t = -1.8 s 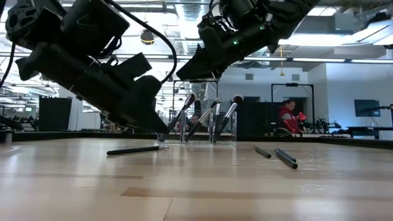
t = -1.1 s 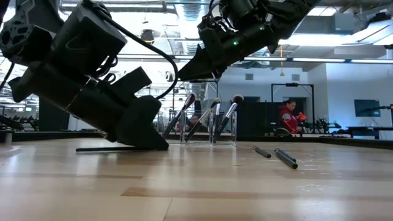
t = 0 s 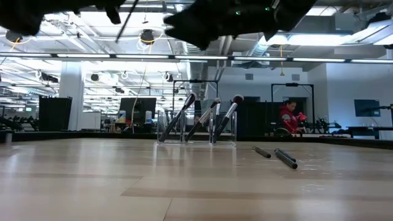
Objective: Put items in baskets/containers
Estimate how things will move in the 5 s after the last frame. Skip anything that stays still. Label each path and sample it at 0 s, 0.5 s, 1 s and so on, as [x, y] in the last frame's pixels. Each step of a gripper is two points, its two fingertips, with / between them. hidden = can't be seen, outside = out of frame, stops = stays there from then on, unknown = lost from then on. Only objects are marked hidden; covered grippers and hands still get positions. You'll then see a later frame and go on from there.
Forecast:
thin black makeup brush: [130, 14] [142, 21] [147, 23] [148, 24] [151, 32] [183, 66] [190, 85] [190, 102] [190, 116] stops
robot's left gripper: outside outside outside outside outside [159, 14]/[161, 6] [155, 26]/[158, 18] [157, 28]/[158, 17] [157, 27]/[156, 15] [155, 32]/[153, 20] [157, 42]/[157, 32]
robot's right gripper: [164, 22]/[165, 32] [148, 4]/[149, 14] [147, 16]/[149, 22] [147, 13]/[148, 15] [151, 25]/[151, 26] [183, 62]/[183, 62] [193, 86]/[193, 86] [196, 99]/[199, 99] [192, 94]/[196, 95] [274, 74]/[247, 81] [264, 147]/[241, 150]

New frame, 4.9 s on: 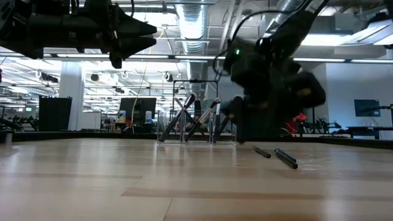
black brush with silver ferrule: [262, 152] [241, 150] [224, 146] [210, 139] [196, 132] [193, 129] [193, 128] [195, 113] [183, 72] [159, 41] [158, 25]
robot's left gripper: [157, 40]/[157, 30] [157, 48]/[158, 39] [157, 49]/[158, 41] [166, 93]/[167, 81] [176, 121]/[178, 106] [171, 133]/[175, 118] [175, 129]/[176, 123] [176, 128]/[176, 127] [164, 55]/[163, 53] [140, 49]/[140, 48] [140, 29]/[140, 29]
robot's right gripper: [264, 137]/[241, 142] [250, 163]/[235, 162] [227, 162]/[226, 162] [191, 123]/[191, 123] [189, 132]/[189, 131] [185, 127]/[185, 127] [183, 125]/[182, 125] [182, 112]/[180, 110] [184, 36]/[181, 41] [163, 47]/[163, 51] [163, 38]/[163, 44]

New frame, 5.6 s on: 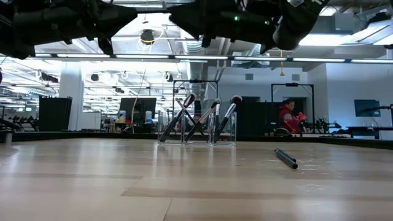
black brush with silver ferrule: [156, 12] [156, 11] [159, 20] [193, 50] [234, 86] [232, 105] [232, 111] stops
robot's left gripper: [137, 13]/[137, 12] [137, 13]/[137, 12] [138, 17]/[137, 15] [142, 52]/[142, 45] [143, 57]/[142, 50] [143, 61]/[143, 54] [143, 61]/[143, 53] [143, 62]/[143, 54] [143, 60]/[142, 51] stops
robot's right gripper: [167, 11]/[169, 19] [168, 7]/[168, 12] [168, 10]/[168, 11] [195, 42]/[195, 42] [235, 84]/[236, 84] [236, 89]/[237, 90] [241, 68]/[237, 72] [296, 89]/[275, 94] [284, 112]/[269, 116] [291, 127]/[273, 127] [287, 158]/[269, 157]

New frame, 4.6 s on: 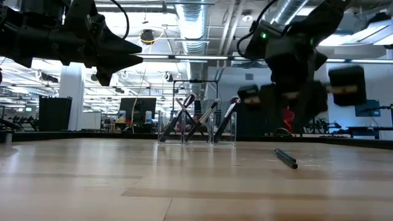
slim black makeup brush: [286, 155] [286, 156] [262, 155] [229, 146] [194, 131] [185, 127] [185, 123] [187, 108] [176, 51] [173, 28] [175, 29]
long black makeup brush: [286, 159] [286, 160] [249, 161] [152, 161] [29, 158] hidden hidden hidden hidden hidden hidden
robot's left gripper: [143, 59]/[142, 51] [143, 59]/[142, 50] [143, 58]/[142, 50] [144, 66]/[143, 57] [164, 112]/[165, 100] [168, 124]/[169, 110] [167, 128]/[168, 119] [169, 127]/[170, 126] [171, 51]/[171, 50] [163, 41]/[163, 40] [165, 48]/[165, 47]
robot's right gripper: [292, 132]/[275, 133] [281, 155]/[264, 154] [267, 171]/[252, 168] [241, 160]/[239, 159] [189, 130]/[189, 130] [185, 127]/[184, 127] [182, 125]/[182, 124] [165, 97]/[162, 95] outside [187, 34]/[187, 38] [173, 14]/[170, 21]

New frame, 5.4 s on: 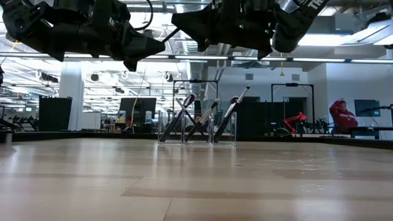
slim black makeup brush: [176, 31] [176, 31] [178, 19] [177, 22] [187, 50] [197, 78] [205, 99] [204, 88] [202, 90] [199, 100] [197, 110]
robot's left gripper: [165, 48]/[165, 47] [165, 48]/[165, 46] [164, 38]/[164, 38] [165, 40]/[165, 40] [165, 43]/[165, 41] [160, 61]/[161, 59] [160, 61]/[161, 59] [160, 61]/[161, 59] [160, 60]/[161, 57] [160, 56]/[160, 51] [59, 58]/[44, 44]
robot's right gripper: [172, 16]/[171, 19] [172, 19]/[172, 19] [173, 16]/[172, 20] [172, 18]/[172, 19] [172, 23]/[172, 23] [203, 65]/[203, 66] [198, 94]/[199, 95] [198, 76]/[198, 76] [199, 93]/[200, 93] [188, 73]/[190, 75] [180, 53]/[180, 55]

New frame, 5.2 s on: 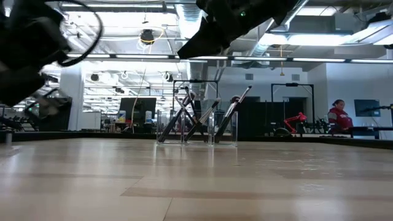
robot's left gripper: outside outside outside outside outside outside outside outside outside [113, 143]/[112, 143] [118, 140]/[117, 140]
robot's right gripper: [179, 54]/[180, 56] [171, 40]/[172, 44] [163, 20]/[165, 25] [163, 20]/[165, 25] [163, 20]/[165, 25] [163, 20]/[165, 25] [163, 20]/[165, 25] [163, 20]/[165, 25] [163, 20]/[165, 25] [155, 65]/[157, 68] [143, 126]/[146, 127]

